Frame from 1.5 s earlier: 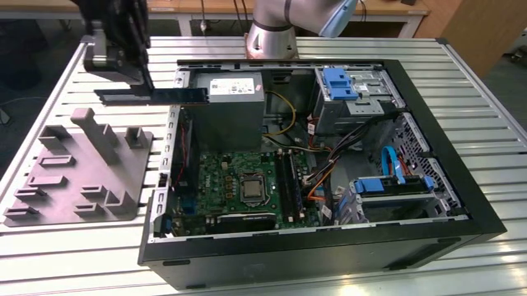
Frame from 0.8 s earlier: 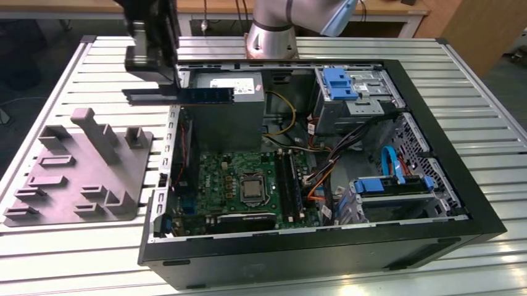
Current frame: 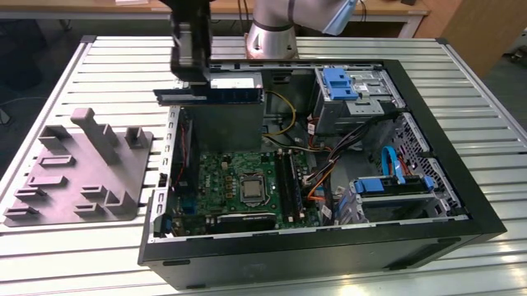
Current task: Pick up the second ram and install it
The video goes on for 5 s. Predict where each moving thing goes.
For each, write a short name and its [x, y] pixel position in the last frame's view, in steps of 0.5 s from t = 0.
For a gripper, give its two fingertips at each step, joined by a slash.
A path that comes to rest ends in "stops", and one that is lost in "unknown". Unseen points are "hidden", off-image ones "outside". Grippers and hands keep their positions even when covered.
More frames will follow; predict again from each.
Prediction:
blue RAM stick: [209, 97] [219, 97] [228, 98] [236, 100] [240, 106] [246, 111] [250, 116] [252, 121] [253, 126] [254, 131] [254, 135]
gripper: [203, 99]/[202, 100] [221, 99]/[221, 100] [228, 99]/[228, 100] [229, 102]/[229, 103] [235, 107]/[235, 108] [241, 112]/[241, 113] [246, 118]/[246, 119] [248, 123]/[248, 124] [249, 128]/[249, 129] [250, 133]/[250, 133] [251, 137]/[251, 138]

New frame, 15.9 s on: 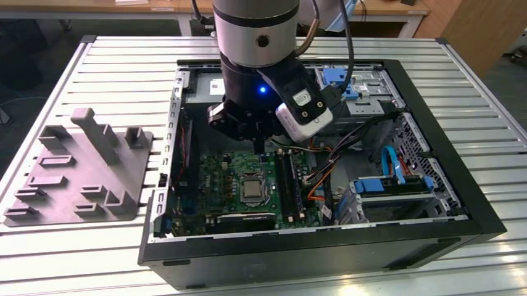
blue RAM stick: [259, 151] [260, 152] [260, 152] [261, 152] [265, 154] [269, 156] [273, 157] [276, 159] [280, 161] [284, 163] [287, 165]
gripper: [260, 153]/[259, 153] [260, 154]/[260, 154] [260, 152]/[259, 153] [261, 153]/[261, 153] [266, 154]/[265, 154] [269, 155]/[268, 155] [273, 156]/[272, 157] [275, 158]/[274, 159] [279, 160]/[278, 160] [285, 161]/[284, 161] [287, 163]/[286, 163]

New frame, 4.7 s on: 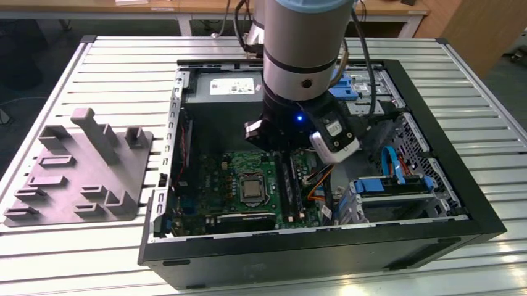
blue RAM stick: [286, 164] [287, 165] [288, 167] [288, 169] [288, 171] [287, 172] stops
gripper: [286, 162]/[285, 162] [287, 164]/[287, 164] [288, 166]/[287, 166] [288, 168]/[287, 168] [288, 169]/[287, 169] [288, 171]/[287, 171] stops

